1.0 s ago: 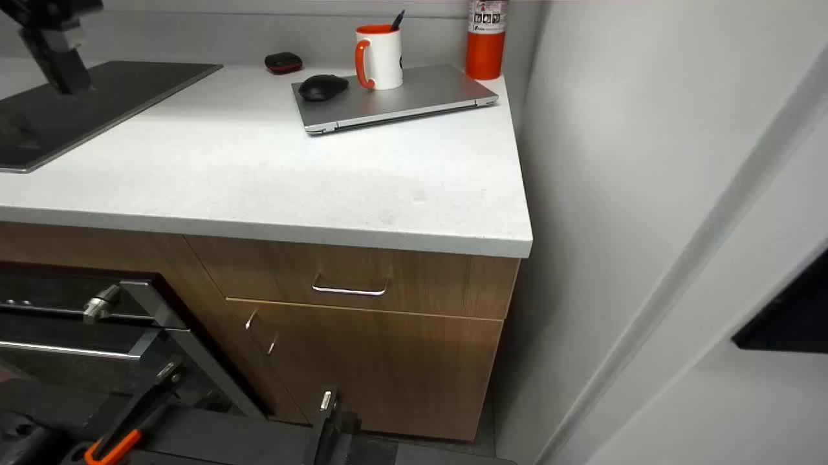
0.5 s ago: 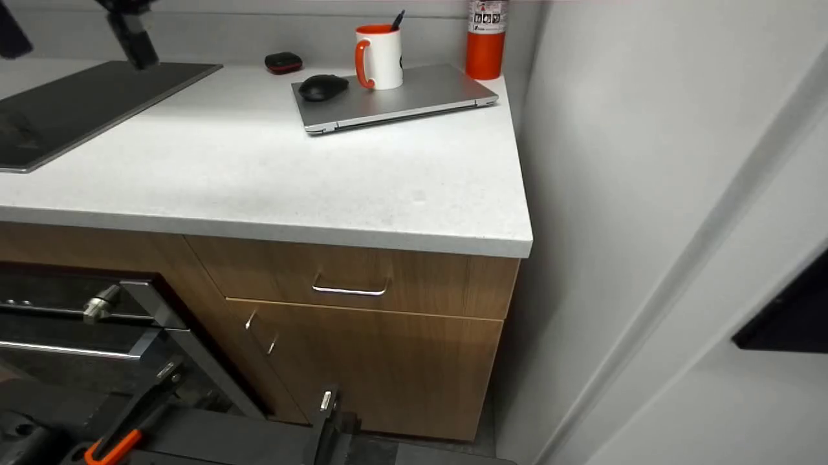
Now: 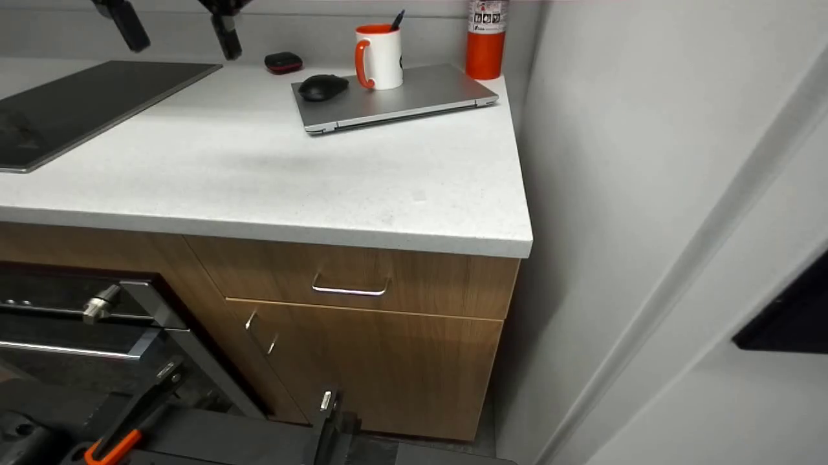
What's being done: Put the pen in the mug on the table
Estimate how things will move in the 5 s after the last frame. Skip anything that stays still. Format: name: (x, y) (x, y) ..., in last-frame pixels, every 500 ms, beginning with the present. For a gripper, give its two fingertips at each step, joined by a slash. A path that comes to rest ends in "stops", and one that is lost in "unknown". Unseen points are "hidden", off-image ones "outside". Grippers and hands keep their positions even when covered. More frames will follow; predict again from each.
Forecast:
black two-finger gripper: (140, 49)/(234, 58) (145, 50)/(237, 58) (245, 42)/(316, 48) (292, 37)/(352, 42) (298, 37)/(357, 44) (321, 32)/(375, 39) (344, 31)/(392, 40) (344, 30)/(392, 40) (345, 19)/(391, 34) (355, 13)/(397, 31) (366, 13)/(404, 34)

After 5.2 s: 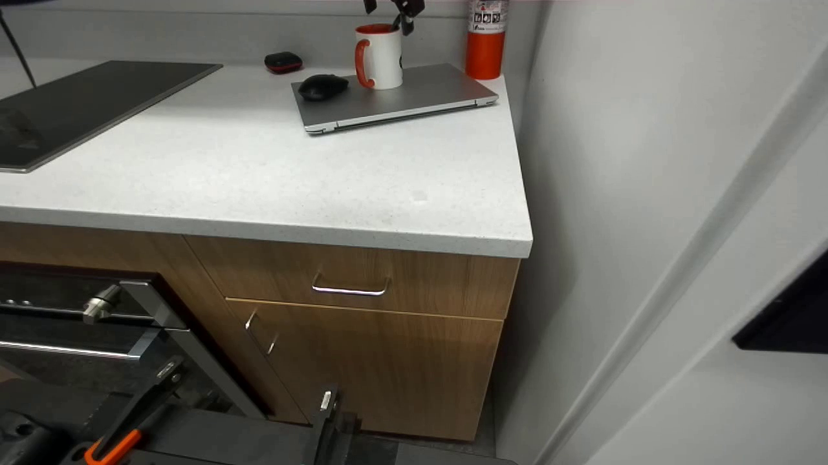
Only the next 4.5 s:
black pen: (387, 43) (387, 43) (387, 42) (387, 39) (384, 23) (381, 3) (396, 21) (401, 69) (405, 122) (408, 172)
black two-finger gripper: (370, 13)/(406, 35) (382, 17)/(413, 37) (396, 23)/(410, 32) (401, 19)/(408, 24) (401, 12)/(408, 17) outside outside outside outside (415, 106)/(449, 108)

